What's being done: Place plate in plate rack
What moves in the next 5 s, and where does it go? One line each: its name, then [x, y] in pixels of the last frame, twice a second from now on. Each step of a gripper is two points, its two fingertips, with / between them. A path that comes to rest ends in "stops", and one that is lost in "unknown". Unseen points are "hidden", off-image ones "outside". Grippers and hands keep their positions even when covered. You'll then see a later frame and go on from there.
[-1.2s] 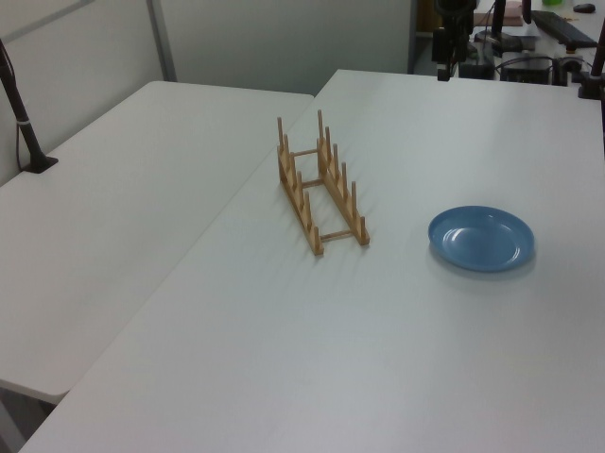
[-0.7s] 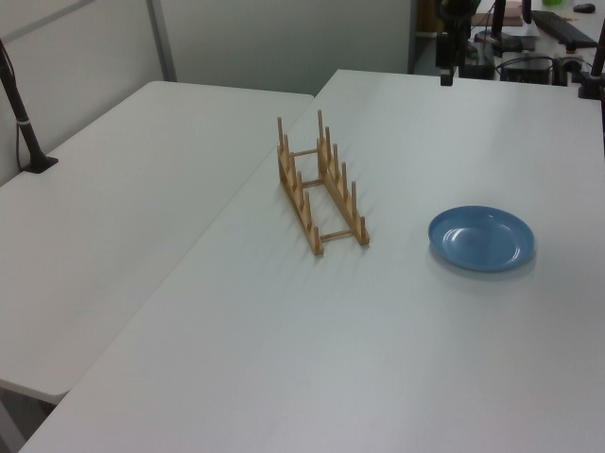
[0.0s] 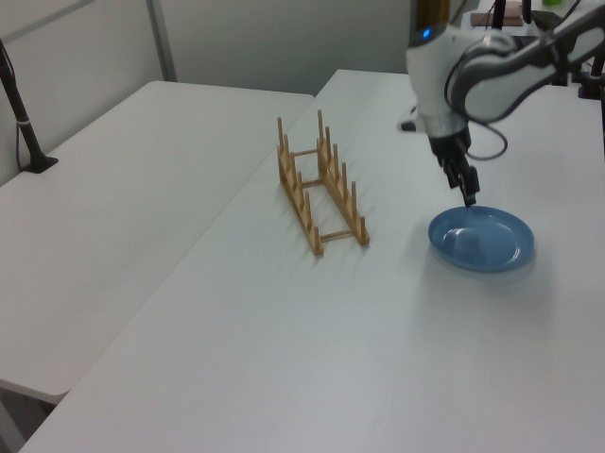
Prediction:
blue plate: [481, 239] [478, 236] [447, 207] [387, 148] [332, 92] [323, 97] [315, 123] [314, 139] [317, 151] stops
gripper: [455, 181]/[469, 198] [458, 212]/[461, 215] [443, 178]/[444, 179] [392, 106]/[392, 108] [358, 52]/[358, 53] [355, 52]/[354, 54] [345, 86]/[344, 88] [344, 95]/[340, 101] [347, 93]/[335, 112] [353, 87]/[326, 113] [418, 76]/[402, 96]

